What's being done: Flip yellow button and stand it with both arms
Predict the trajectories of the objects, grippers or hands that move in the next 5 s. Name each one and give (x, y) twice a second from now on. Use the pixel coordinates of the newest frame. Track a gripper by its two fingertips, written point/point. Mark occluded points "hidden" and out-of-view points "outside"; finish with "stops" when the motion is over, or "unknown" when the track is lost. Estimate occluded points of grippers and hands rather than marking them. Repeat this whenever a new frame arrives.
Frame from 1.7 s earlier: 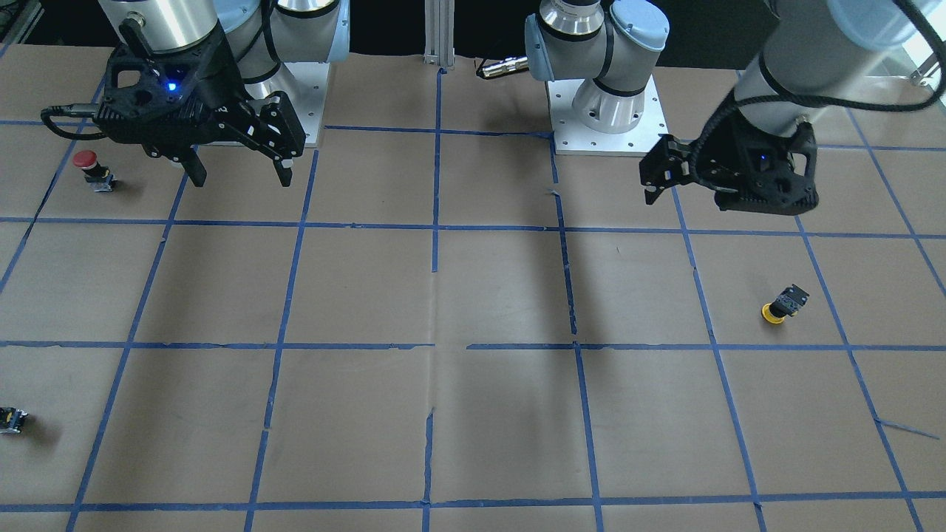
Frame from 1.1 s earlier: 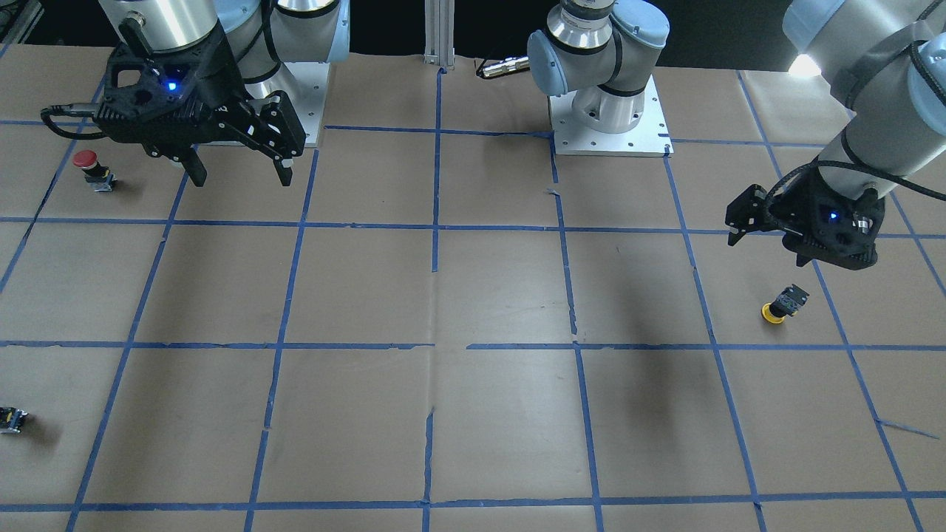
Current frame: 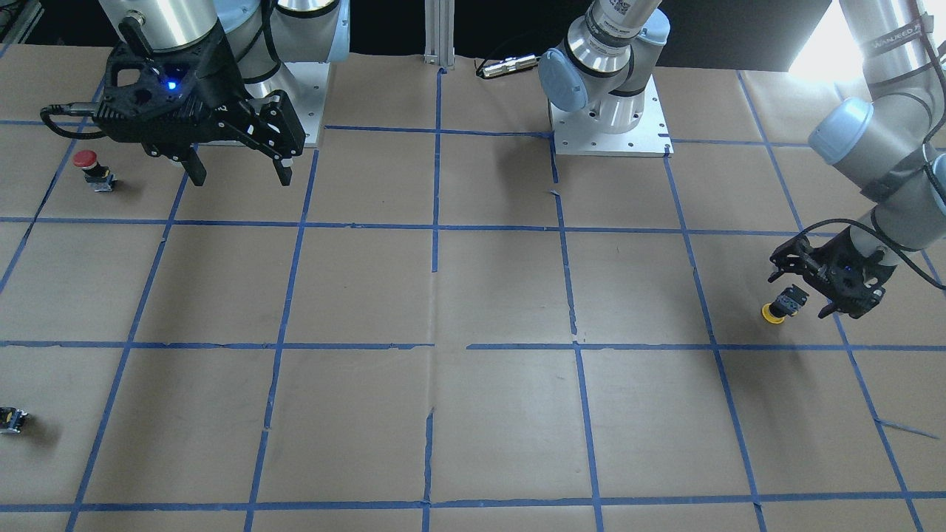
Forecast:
yellow push button: (785, 304) (785, 304) (785, 304) (778, 299) (737, 277) (637, 226) (551, 186) (496, 176) (465, 168) (451, 163) (437, 158)
robot's left gripper: (817, 312)/(771, 280) (809, 316)/(767, 284) (803, 314)/(771, 289) (800, 309)/(782, 293) (759, 283)/(742, 265) (652, 225)/(641, 206) (557, 191)/(553, 168) (494, 181)/(494, 158) (462, 173)/(463, 151) (445, 166)/(447, 144) (445, 166)/(446, 143)
robot's right gripper: (284, 181)/(206, 181) (284, 181)/(206, 181) (284, 182)/(206, 181) (285, 181)/(206, 181) (284, 182)/(206, 181) (281, 183)/(203, 183) (282, 184)/(204, 183) (291, 175)/(218, 176) (248, 123)/(200, 116) (254, 90)/(230, 70) (288, 125)/(281, 91)

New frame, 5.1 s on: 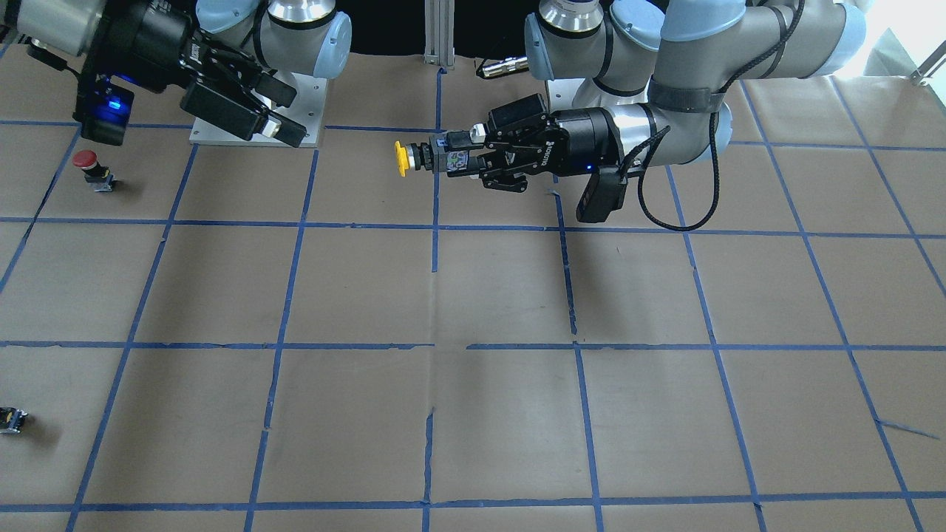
yellow push button: (433, 157) (433, 157) (433, 157) (432, 157) (432, 157) (384, 166) (316, 179) (258, 199) (194, 217) (116, 229) (78, 239)
robot's left gripper: (444, 166)/(446, 143) (445, 165)/(446, 143) (445, 165)/(446, 143) (445, 165)/(447, 141) (451, 172)/(455, 126) (471, 163)/(472, 111) (499, 182)/(489, 136) (542, 213)/(512, 175) (600, 236)/(553, 213) (625, 244)/(567, 227) (627, 253)/(563, 239)
robot's right gripper: (304, 137)/(296, 100) (396, 177)/(374, 137) (419, 173)/(395, 137) (427, 162)/(415, 144) (424, 165)/(413, 147) (384, 177)/(370, 163) (319, 182)/(295, 177) (259, 191)/(231, 194) (211, 213)/(184, 223) (127, 225)/(104, 242) (66, 228)/(49, 247)

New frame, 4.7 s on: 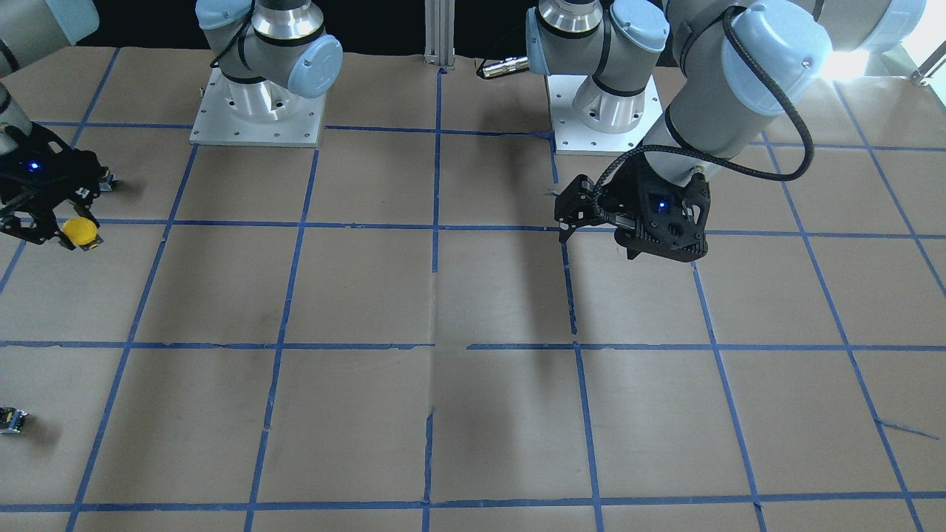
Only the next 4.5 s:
yellow push button: (83, 233) (75, 244) (67, 254) (64, 260) (63, 264) stops
robot's left gripper: (624, 252)/(563, 237) (630, 250)/(564, 236) (634, 247)/(565, 233) (643, 239)/(573, 225) (640, 237)/(570, 225) (640, 238)/(569, 225) (643, 235)/(571, 223) (643, 232)/(572, 220) (642, 231)/(571, 220) (642, 221)/(570, 211)
robot's right gripper: (94, 227)/(73, 245) (64, 232)/(52, 251) (69, 240)/(62, 257) (59, 256)/(53, 272) (68, 255)/(59, 275) (46, 236)/(23, 279) (62, 216)/(37, 267) (154, 199)/(114, 252) (208, 189)/(143, 232) (221, 156)/(142, 167)

